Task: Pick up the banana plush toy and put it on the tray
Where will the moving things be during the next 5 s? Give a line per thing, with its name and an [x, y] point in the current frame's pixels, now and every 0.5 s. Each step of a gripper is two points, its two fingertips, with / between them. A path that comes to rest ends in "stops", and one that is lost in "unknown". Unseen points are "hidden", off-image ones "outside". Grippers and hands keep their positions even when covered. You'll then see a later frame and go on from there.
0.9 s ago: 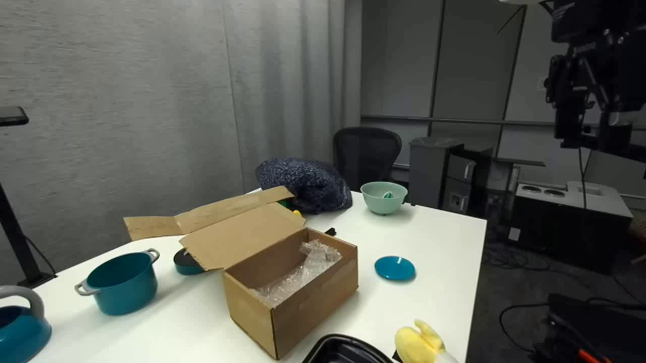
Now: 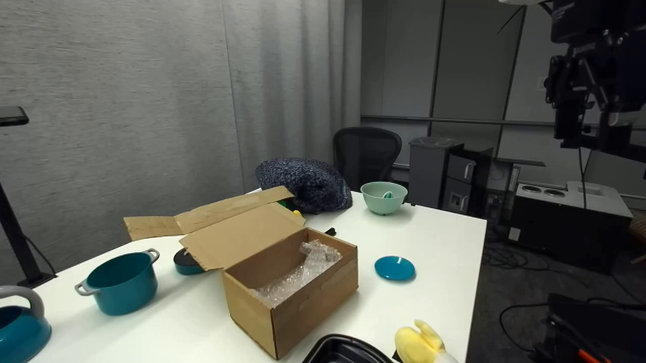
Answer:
black robot gripper: [570, 146]/[613, 152] [570, 146]/[613, 152] [552, 163]/[588, 180] [519, 219]/[546, 243] [515, 227]/[533, 250] [476, 255]/[483, 288] [462, 269]/[465, 300] [449, 281]/[450, 311] [437, 293]/[434, 322] [437, 320]/[435, 347] [436, 335]/[436, 355]

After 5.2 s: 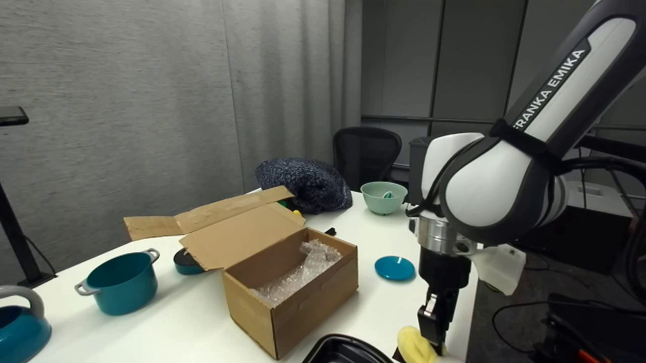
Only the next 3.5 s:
banana plush toy: [430, 352] [420, 332] [410, 312] [394, 305] [361, 345] [346, 362] stops
black robot gripper: [435, 339]/[436, 355] [425, 318]/[426, 331] [416, 298]/[415, 307] [400, 290]/[399, 296] [370, 334]/[368, 340] [359, 361]/[357, 362] [368, 355]/[368, 362] [386, 341]/[389, 362]

